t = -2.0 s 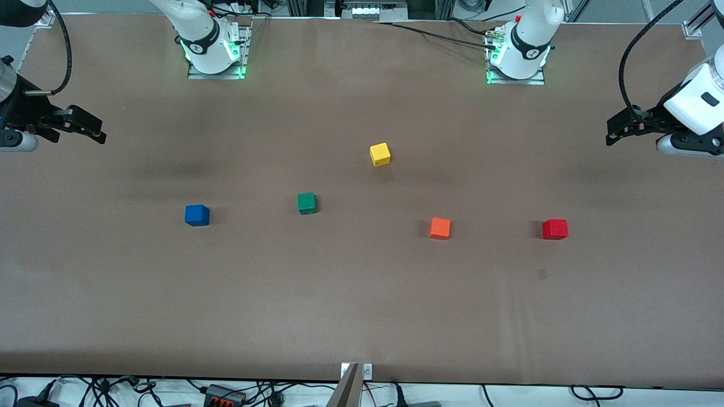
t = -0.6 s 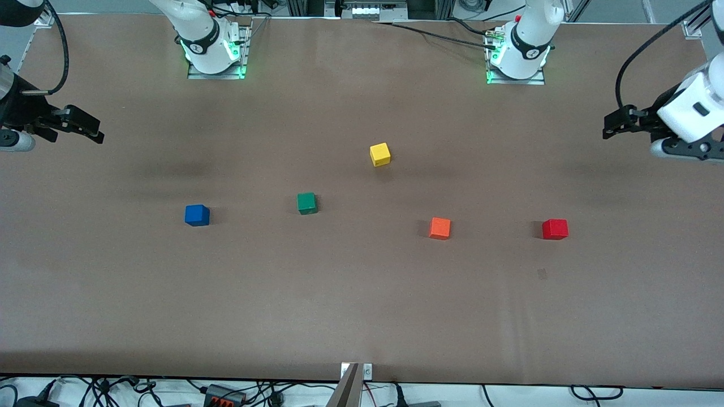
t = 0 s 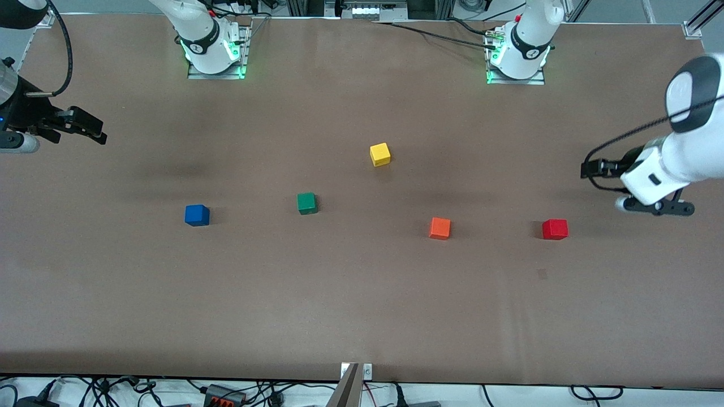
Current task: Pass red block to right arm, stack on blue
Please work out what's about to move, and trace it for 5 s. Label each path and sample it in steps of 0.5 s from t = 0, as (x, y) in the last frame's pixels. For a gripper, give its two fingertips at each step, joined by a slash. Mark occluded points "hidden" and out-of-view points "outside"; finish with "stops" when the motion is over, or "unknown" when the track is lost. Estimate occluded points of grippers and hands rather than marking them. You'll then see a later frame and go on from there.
red block: (554, 230) (554, 230) (554, 230) (554, 230) (554, 230) (559, 229) (552, 226) (513, 221) (466, 210) (422, 204) (380, 201)
robot's left gripper: (582, 175)/(621, 178) (562, 220)/(595, 222) (549, 226)/(580, 228) (543, 228)/(573, 230) (543, 231)/(564, 232) (549, 230)/(567, 233) (552, 218)/(569, 229) (505, 211)/(514, 229) (459, 201)/(461, 223) (421, 189)/(421, 214) (376, 195)/(380, 220)
robot's right gripper: (60, 140)/(103, 141) (68, 143)/(110, 143) (71, 145)/(113, 146) (73, 146)/(114, 147) (75, 146)/(115, 147) (75, 146)/(116, 147) (122, 153)/(156, 150) (213, 166)/(229, 164) (271, 172)/(276, 172) (292, 182)/(290, 179) (298, 179)/(294, 175)

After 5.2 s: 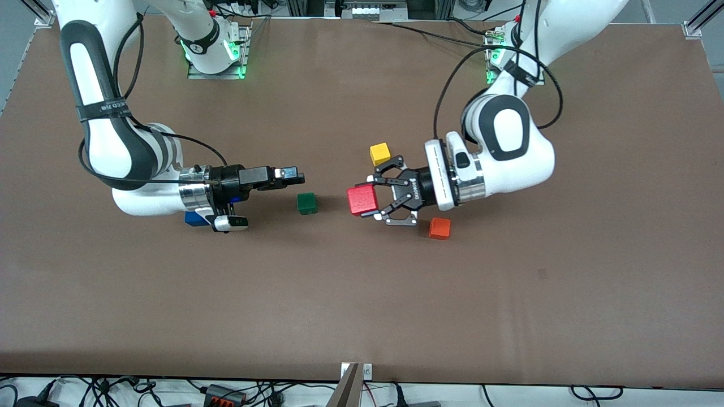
red block: (362, 200) (338, 190) (337, 189) (335, 188) (334, 188) (332, 188) (317, 193) (264, 201) (213, 208) (172, 214) (183, 215)
robot's left gripper: (356, 190)/(361, 215) (334, 182)/(339, 206) (328, 177)/(333, 201) (327, 177)/(333, 201) (327, 178)/(333, 202) (329, 172)/(338, 208) (334, 171)/(344, 212) (377, 178)/(380, 221) (425, 175)/(421, 216) (451, 175)/(447, 213) (487, 179)/(489, 214)
robot's right gripper: (304, 177)/(298, 172) (312, 185)/(306, 180) (333, 185)/(327, 182) (337, 184)/(333, 181) (339, 184)/(336, 182) (338, 185)/(335, 182) (321, 192)/(322, 188) (268, 202)/(276, 195) (189, 209)/(206, 201) (158, 213)/(178, 208) (173, 214)/(193, 211)

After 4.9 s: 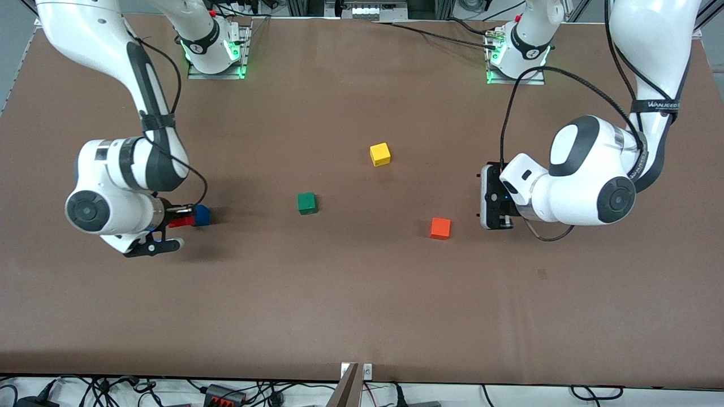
robot's left gripper: (480, 177)/(480, 213) (511, 189)/(527, 221) (521, 192)/(552, 213) (553, 185)/(593, 196) (601, 171)/(646, 176) (596, 160)/(641, 165) (596, 155)/(640, 160) stops
robot's right gripper: (169, 215)/(189, 212) (177, 206)/(197, 204) (175, 205)/(194, 205) (175, 206)/(194, 207) (176, 205)/(195, 207) (177, 206)/(195, 208) (178, 207)/(196, 209) (180, 207)/(198, 209) (174, 206)/(201, 209) (164, 204)/(197, 207) (131, 201)/(169, 205)

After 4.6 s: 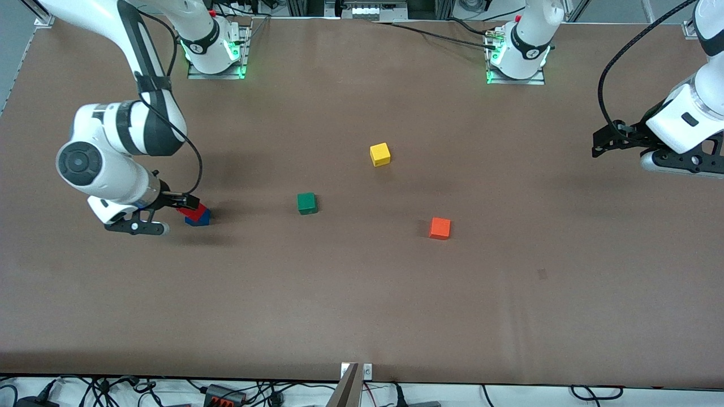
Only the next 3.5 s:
robot's right gripper: (158, 204)/(191, 207) (118, 199)/(157, 203) (70, 189)/(114, 195) (9, 175)/(55, 180) (24, 169)/(69, 172) (37, 151)/(80, 154) stops

